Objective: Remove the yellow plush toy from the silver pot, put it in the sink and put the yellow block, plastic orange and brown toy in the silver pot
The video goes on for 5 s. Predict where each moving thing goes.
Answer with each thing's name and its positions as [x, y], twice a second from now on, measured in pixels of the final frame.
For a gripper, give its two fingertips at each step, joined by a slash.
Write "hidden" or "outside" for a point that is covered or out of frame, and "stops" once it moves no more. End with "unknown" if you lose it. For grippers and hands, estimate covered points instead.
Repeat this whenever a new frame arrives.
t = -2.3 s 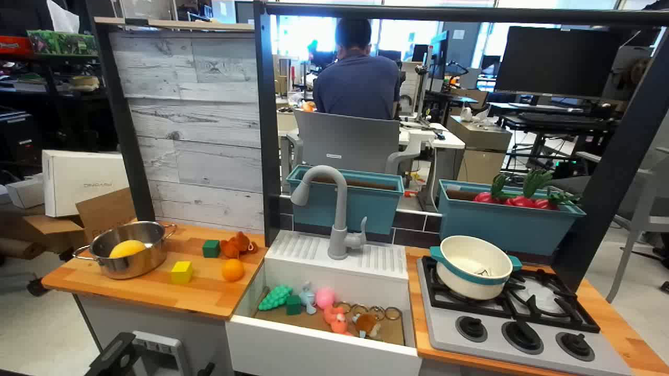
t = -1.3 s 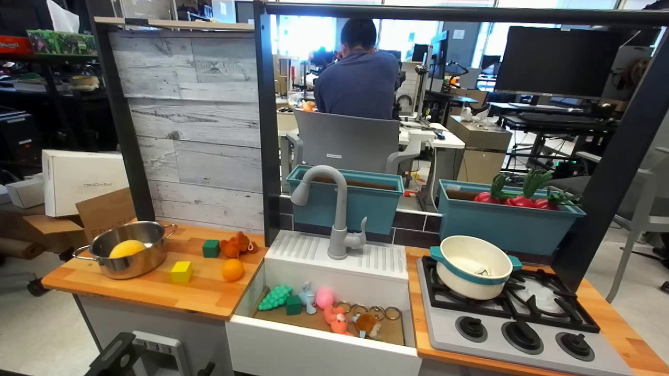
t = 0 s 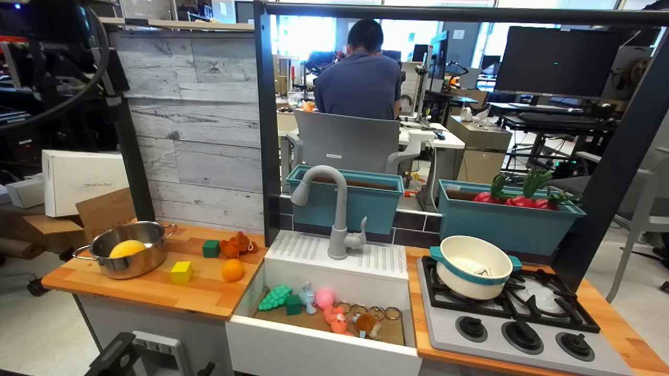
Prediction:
yellow plush ball: [128, 254] [128, 254] [128, 254] [128, 254] [128, 254] [128, 254] [128, 254] [127, 254] [126, 253] [126, 246] [130, 178]
gripper: [114, 121]/[62, 118] [132, 140]/[85, 140] [145, 164]/[105, 167] [139, 188]/[101, 191] [155, 205]/[122, 208] [153, 207]/[123, 207] [148, 233]/[121, 229] [147, 244]/[120, 241] [142, 252]/[121, 250] [136, 248]/[128, 247] [137, 177]/[132, 177]

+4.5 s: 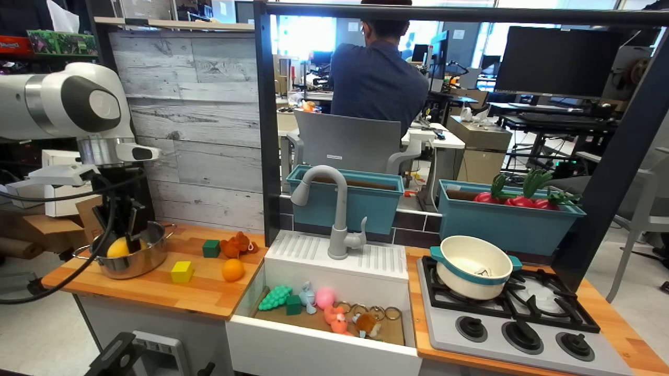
yellow plush ball: [125, 251] [129, 182] [179, 155] [233, 131] [290, 114] [342, 122] [357, 139] [353, 190] [349, 304] [349, 316] [349, 316]
gripper: [136, 250]/[128, 249] [138, 183]/[132, 182] [140, 112]/[134, 111] [204, 109]/[200, 109] [300, 110]/[295, 111] [352, 119]/[346, 120] [361, 138]/[356, 137] [363, 145]/[348, 142] [351, 140]/[330, 136] [269, 159]/[249, 148] [179, 181]/[160, 174]

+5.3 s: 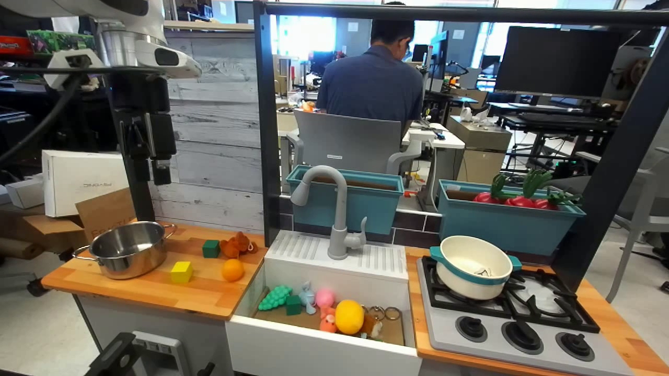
silver pot: [128, 250] [128, 250] [128, 250] [128, 250] [128, 250] [128, 250] [128, 248] [133, 243] [143, 237] [136, 244] [130, 248]
yellow block: [182, 273] [182, 273] [182, 273] [182, 273] [182, 273] [182, 273] [182, 273] [182, 273] [184, 274] [187, 250] [185, 203]
gripper: [165, 183]/[146, 181] [177, 200]/[158, 196] [186, 229]/[169, 225] [200, 250]/[183, 245] [189, 250]/[172, 245] [185, 253]/[167, 248] [198, 265]/[181, 259] [196, 271]/[184, 267] [194, 272]/[187, 269] [197, 253]/[190, 251] [198, 196]/[191, 194]

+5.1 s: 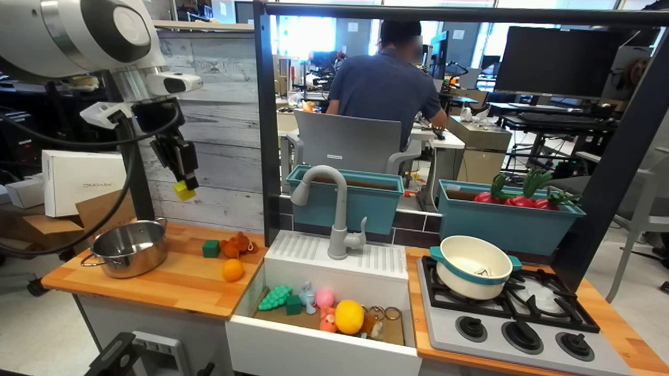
yellow block: [184, 190] [128, 177] [101, 184] [141, 237] [148, 248] stops
gripper: [194, 188]/[187, 185] [138, 175]/[127, 171] [116, 183]/[103, 179] [124, 185]/[98, 176] [188, 168]/[158, 163] [237, 201]/[215, 194] [241, 244]/[222, 235] [245, 249]/[227, 241] [239, 259]/[221, 250] [241, 269]/[223, 259] [242, 275]/[227, 267]

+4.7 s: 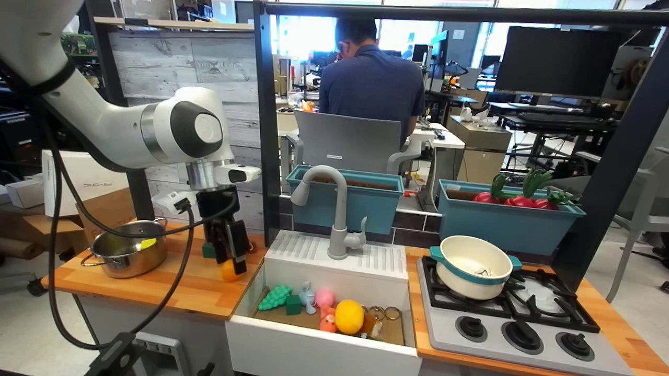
plastic orange: [232, 270] [228, 263] [218, 243] [184, 211] [137, 206] [95, 229] [53, 253] hidden hidden hidden hidden
gripper: [241, 272]/[224, 262] [241, 273]/[230, 267] [232, 245]/[223, 242] [200, 210]/[190, 207] [154, 196]/[142, 194] [125, 190]/[112, 188] [129, 184]/[104, 181] [132, 182]/[103, 179] [157, 181]/[130, 179] [229, 210]/[208, 211] [246, 227]/[225, 225]

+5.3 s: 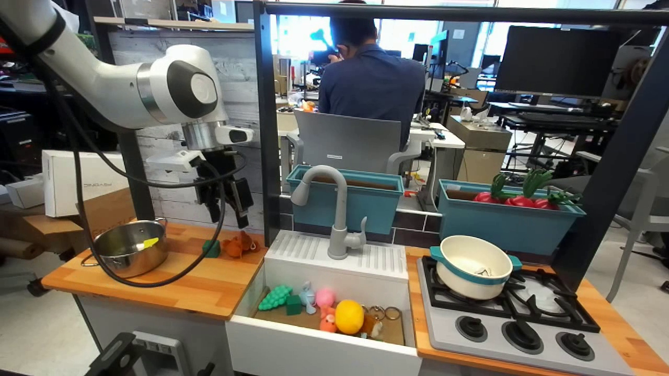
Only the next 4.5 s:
brown plush toy: [239, 245] [240, 246] [240, 246] [239, 233] [238, 218] [213, 199] [162, 175] [140, 177] [124, 181] [121, 176]
green block: [211, 249] [209, 249] [206, 249] [203, 249] [200, 249] stops
gripper: [244, 226]/[219, 222] [246, 235]/[221, 230] [250, 251]/[225, 248] [247, 256]/[236, 255] [235, 241]/[235, 241] [207, 196]/[207, 196] [146, 181]/[146, 181] [89, 200]/[88, 200] [87, 200]/[87, 200] [101, 186]/[101, 186]

